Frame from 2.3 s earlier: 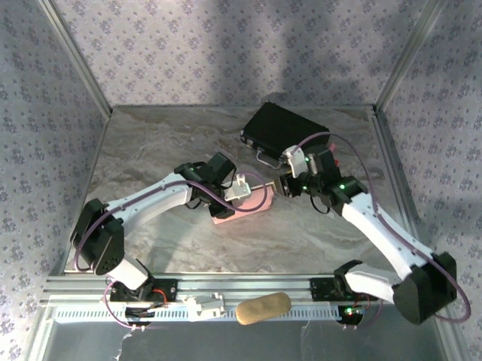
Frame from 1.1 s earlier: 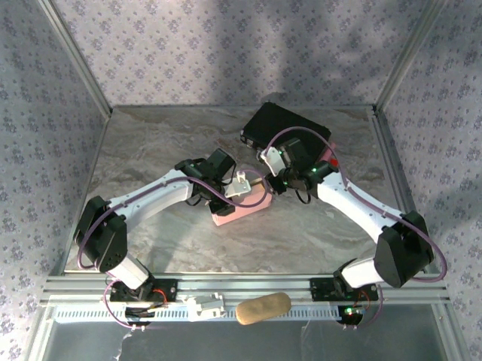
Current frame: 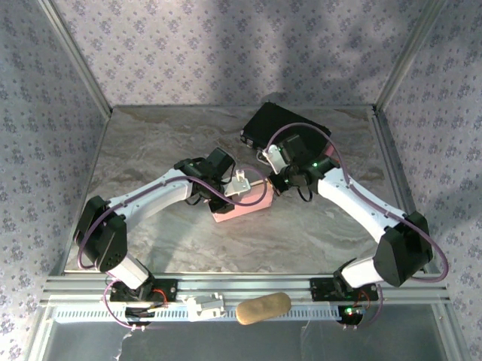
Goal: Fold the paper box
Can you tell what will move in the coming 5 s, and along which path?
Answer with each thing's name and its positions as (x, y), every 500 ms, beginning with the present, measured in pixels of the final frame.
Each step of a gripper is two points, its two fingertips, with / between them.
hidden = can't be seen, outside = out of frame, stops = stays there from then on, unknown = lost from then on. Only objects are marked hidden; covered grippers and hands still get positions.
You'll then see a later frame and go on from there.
robot's left gripper: (227, 199)/(230, 207) (227, 199)/(229, 205) (225, 197)/(229, 205) (218, 181)/(228, 195) (195, 193)/(205, 198) (199, 195)/(211, 200) (203, 195)/(209, 197) (199, 195)/(208, 198) (202, 196)/(208, 198) (206, 198)/(206, 198) (209, 197)/(209, 197)

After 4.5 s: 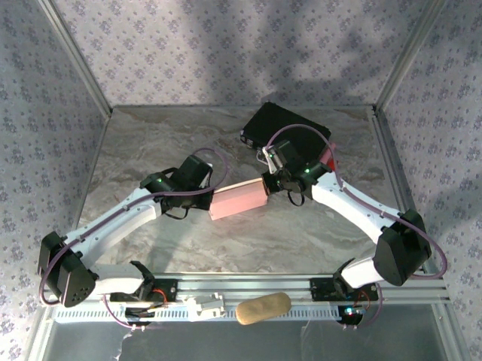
robot's left gripper: (206, 198)/(206, 198) (209, 197)/(209, 197) (210, 194)/(210, 194) (209, 193)/(209, 193) (210, 192)/(210, 192) (213, 192)/(213, 192) (214, 193)/(214, 193) (214, 193)/(214, 193) (202, 191)/(216, 188) (209, 193)/(218, 185) (212, 197)/(217, 192)
robot's right gripper: (267, 180)/(268, 180) (268, 180)/(268, 180) (269, 179)/(269, 179) (268, 179)/(269, 179) (268, 183)/(273, 182) (266, 184)/(284, 184) (270, 174)/(282, 191) (271, 177)/(275, 191) stops

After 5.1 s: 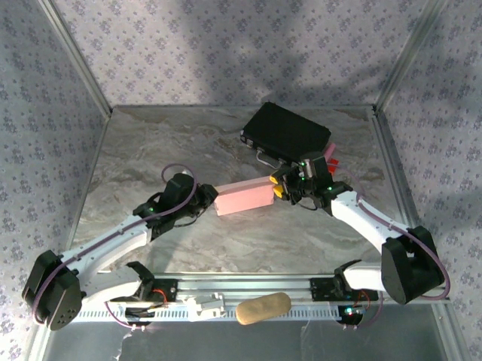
pink paper box: (244, 196) (244, 196) (246, 199) (256, 214) (250, 221) stops
robot's left gripper: (213, 196)/(216, 193) (214, 194)/(214, 194) (210, 198)/(214, 194) (212, 205)/(220, 199) (206, 207)/(221, 199) (149, 180)/(173, 167) (135, 189)/(163, 185) (136, 178)/(163, 178) (132, 178)/(158, 175) (132, 178)/(158, 174) (136, 174)/(161, 171)
robot's right gripper: (271, 179)/(274, 188) (273, 184)/(274, 185) (276, 186)/(278, 189) (286, 204)/(291, 211) (275, 197)/(292, 213) (325, 170)/(354, 182) (331, 184)/(359, 190) (333, 181)/(360, 187) (333, 175)/(359, 181) (327, 169)/(353, 173) (325, 169)/(351, 171)

